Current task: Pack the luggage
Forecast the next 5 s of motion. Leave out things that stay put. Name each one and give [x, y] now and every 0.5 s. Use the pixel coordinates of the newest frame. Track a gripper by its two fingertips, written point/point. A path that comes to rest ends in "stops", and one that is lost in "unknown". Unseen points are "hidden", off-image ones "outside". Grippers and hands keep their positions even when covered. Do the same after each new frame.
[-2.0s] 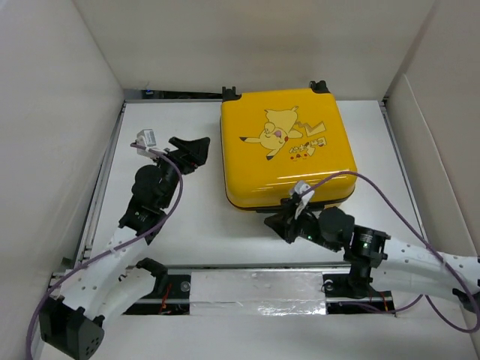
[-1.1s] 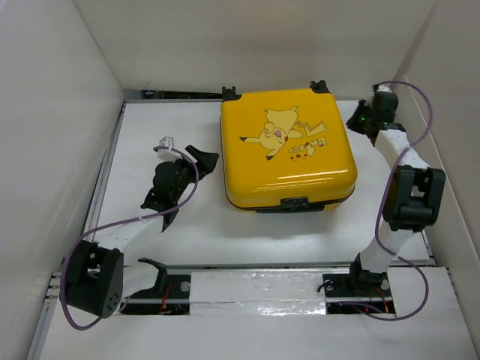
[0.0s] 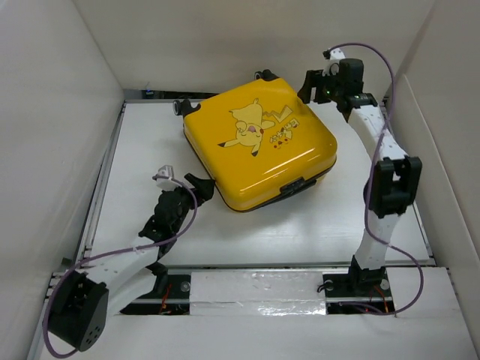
yellow Pikachu suitcase: [259, 143] [261, 142] [261, 142] [264, 140] [265, 139] [265, 139] [265, 139] [264, 137] [265, 135] [271, 133] [271, 133]
robot's left gripper: [198, 187]/[213, 179] [174, 143]/[189, 129] [184, 117]/[197, 101] [194, 106]/[199, 95] [197, 89]/[197, 88] [185, 106]/[197, 91] [178, 130]/[188, 114] [189, 171]/[198, 156] [207, 183]/[219, 172] [223, 188]/[237, 180] [223, 187]/[236, 179]
robot's right gripper: [299, 94]/[316, 92] [300, 146]/[300, 146] [292, 208]/[299, 201] [286, 220]/[295, 212] [288, 218]/[297, 211] [290, 210]/[302, 205] [286, 193]/[293, 190] [282, 184]/[288, 182] [290, 178]/[290, 178] [290, 190]/[290, 190] [304, 182]/[307, 182]

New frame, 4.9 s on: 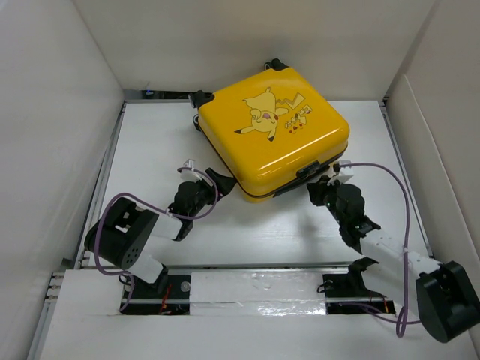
robot's left gripper: [223, 187]/[236, 179] [223, 187]/[237, 179] [223, 186]/[237, 178] [224, 185]/[238, 178] [231, 189]/[245, 183] [227, 180]/[241, 175] [172, 119]/[183, 101] [189, 118]/[197, 99] [196, 118]/[199, 99] [199, 106]/[201, 91] [209, 93]/[212, 76]
robot's right gripper: [308, 183]/[311, 183] [299, 177]/[304, 177] [299, 171]/[302, 171] [297, 172]/[297, 172] [291, 192]/[291, 192] [304, 175]/[310, 174] [305, 174]/[310, 172] [300, 181]/[306, 179] [298, 183]/[304, 180] [297, 184]/[303, 181] [295, 186]/[301, 183]

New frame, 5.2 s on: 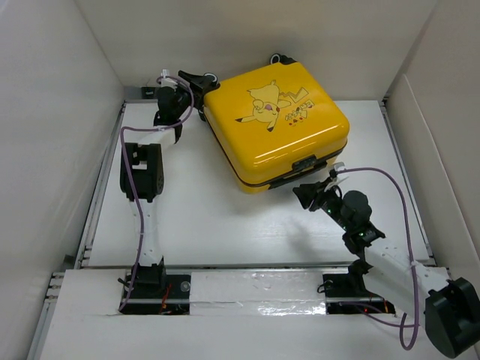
yellow Pikachu suitcase: [275, 126] [275, 126] [271, 137] [268, 148] [265, 160] [265, 160] [265, 160] [265, 159] [265, 159] [265, 158] [269, 156]
robot's left gripper: [209, 92]/[213, 78] [210, 90]/[214, 82] [206, 94]/[210, 86] [192, 126]/[197, 119] [187, 113]/[192, 106] [189, 77]/[189, 76] [203, 134]/[204, 133] [202, 190]/[204, 190] [216, 209]/[217, 209] [224, 218]/[225, 218] [234, 219]/[235, 219]
robot's right gripper: [293, 188]/[299, 185] [328, 118]/[336, 119] [330, 101]/[345, 106] [316, 116]/[328, 117] [311, 107]/[327, 108] [310, 152]/[310, 152] [299, 206]/[305, 204] [294, 209]/[303, 205] [293, 215]/[303, 212] [292, 212]/[297, 210] [287, 219]/[287, 219]

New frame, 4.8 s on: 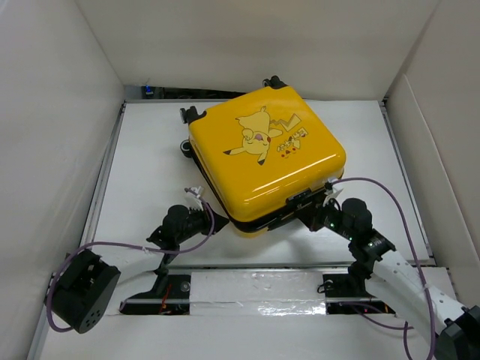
yellow Pikachu suitcase: [265, 157] [274, 155] [278, 150] [278, 150] [278, 150] [272, 147] [265, 144] [262, 138] [259, 146] [267, 143] [283, 145]
robot's left gripper: [228, 219]/[229, 219] [252, 225]/[253, 225] [239, 207]/[254, 208] [176, 132]/[188, 115] [193, 131]/[204, 113] [203, 120]/[207, 109] [185, 142]/[188, 132] [196, 151]/[201, 143] [188, 158]/[194, 150] [188, 163]/[196, 153] [210, 164]/[216, 157]
robot's right gripper: [293, 213]/[293, 213] [266, 238]/[266, 238] [260, 228]/[260, 228] [259, 227]/[259, 227] [260, 228]/[260, 228] [260, 227]/[260, 227] [280, 219]/[280, 219] [296, 200]/[296, 200] [297, 206]/[297, 206] [291, 208]/[291, 208] [261, 208]/[261, 208]

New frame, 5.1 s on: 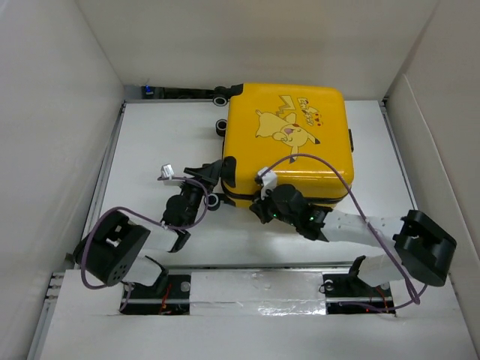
yellow Pikachu suitcase: [287, 146] [291, 147] [296, 146] [296, 146] [296, 146] [295, 147] [293, 148] [288, 133] [293, 133] stops
robot's left gripper: [216, 168]/[222, 162] [224, 183]/[232, 176] [196, 159]/[213, 147] [202, 135]/[217, 124] [212, 114]/[227, 108] [220, 113]/[228, 110] [213, 122]/[221, 118] [220, 176]/[221, 176] [259, 182]/[274, 196] [270, 180]/[285, 192] [288, 187]/[298, 194]
robot's right gripper: [249, 207]/[249, 207] [243, 212]/[243, 212] [256, 215]/[256, 215] [257, 216]/[257, 216] [257, 216]/[257, 216] [257, 215]/[257, 215] [269, 215]/[269, 215] [284, 193]/[284, 193] [298, 198]/[298, 198] [296, 204]/[296, 204] [287, 202]/[287, 202]

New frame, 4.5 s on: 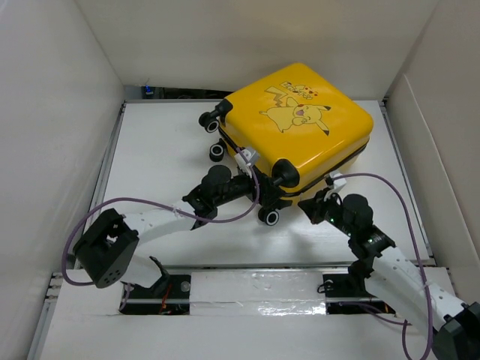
robot's left gripper: [268, 178]/[285, 192] [287, 187]/[297, 196] [289, 186]/[301, 193] [197, 134]/[219, 129] [194, 136]/[216, 134] [209, 106]/[229, 111] [208, 105]/[228, 114] [205, 136]/[223, 144] [205, 125]/[225, 135] [214, 126]/[223, 132] [225, 147]/[236, 152]
robot's right gripper: [297, 203]/[297, 203] [287, 204]/[287, 204] [285, 194]/[285, 194] [288, 208]/[288, 208] [287, 209]/[287, 209] [287, 209]/[287, 209] [288, 209]/[288, 209] [288, 209]/[288, 209] [288, 210]/[288, 210] [288, 209]/[288, 209] [313, 200]/[313, 200]

